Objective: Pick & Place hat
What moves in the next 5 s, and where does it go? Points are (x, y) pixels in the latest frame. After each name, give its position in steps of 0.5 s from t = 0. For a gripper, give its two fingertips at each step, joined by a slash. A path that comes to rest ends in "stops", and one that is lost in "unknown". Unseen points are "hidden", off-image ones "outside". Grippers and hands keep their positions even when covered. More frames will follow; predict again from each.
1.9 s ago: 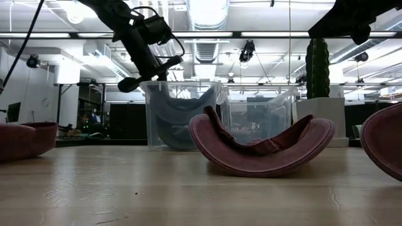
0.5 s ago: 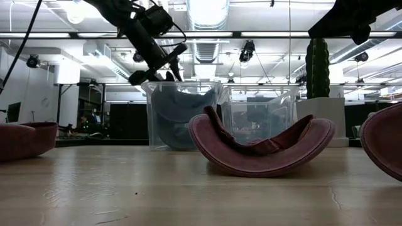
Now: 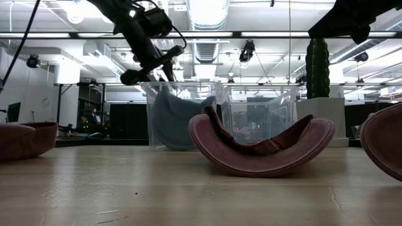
robot's left gripper: (164, 94)/(173, 88) (167, 87)/(176, 81) (171, 82)/(180, 77) (168, 93)/(177, 88) (173, 68)/(181, 61) (167, 26)/(173, 14) (117, 39)/(127, 28) (75, 54)/(88, 44) (24, 63)/(44, 55) outside outside

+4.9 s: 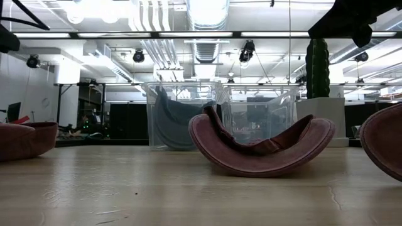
maroon visor hat: (20, 141) (20, 141) (19, 141) (32, 142) (40, 143) (44, 143) (48, 143) stops

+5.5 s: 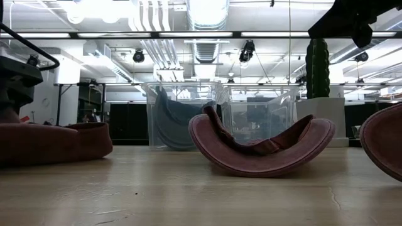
maroon visor hat: (49, 144) (55, 133) (97, 14) (157, 4) (203, 11) (229, 13) (241, 13) (245, 16) (250, 18) (254, 13) (258, 12)
robot's left gripper: outside outside/(0, 123) (90, 19)/(91, 17) (156, 10)/(157, 9) (198, 8)/(198, 8) (222, 6)/(222, 6) (222, 9)/(223, 8) (229, 8)/(230, 7) (231, 12)/(232, 11) (236, 9)/(237, 8) (237, 8)/(239, 6)
robot's right gripper: (308, 34)/(309, 37) (308, 34)/(309, 37) (310, 34)/(310, 37) (300, 1)/(301, 16) outside outside/(290, 1) outside outside outside outside/(263, 3) outside

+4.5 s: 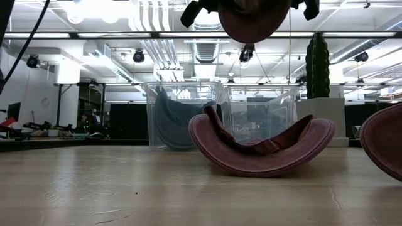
maroon visor hat: (254, 13) (258, 12) (259, 17) (259, 36) (256, 60) (253, 83) (254, 92) (254, 108) (256, 114) stops
robot's left gripper: (236, 9)/(237, 8) (237, 8)/(239, 6) (234, 11)/(238, 8) (215, 23)/(226, 19) (191, 31)/(200, 30) (162, 37)/(171, 40) (150, 46)/(160, 47) (151, 42)/(160, 42) (153, 40)/(162, 41) stops
robot's right gripper: outside/(263, 3) outside (265, 3)/(265, 3) (266, 19)/(266, 19) (260, 45)/(260, 45) (254, 68)/(254, 68) (252, 77)/(252, 77) (254, 83)/(260, 86) (258, 72)/(264, 74) (252, 84)/(257, 85) (239, 92)/(242, 91)

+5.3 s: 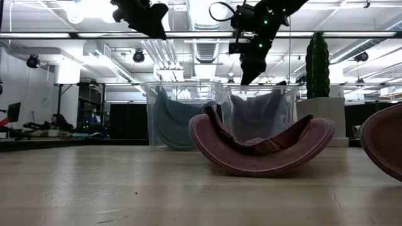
maroon visor hat: (256, 114) (256, 114) (256, 115) (256, 119) (256, 120) (256, 120) (256, 123) stops
robot's left gripper: (155, 38)/(163, 39) (154, 44)/(162, 45) (156, 40)/(164, 42) (156, 40)/(165, 41) (157, 38)/(165, 40) (161, 38)/(169, 38) (165, 38)/(173, 36) (166, 40)/(175, 37) (164, 44)/(172, 42) (163, 46)/(170, 44) (162, 46)/(169, 45)
robot's right gripper: (242, 90)/(242, 87) (235, 92)/(233, 88) (237, 101)/(234, 97) (236, 104)/(233, 100) (255, 79)/(254, 78) (304, 22)/(299, 30) outside/(396, 4) outside outside outside outside

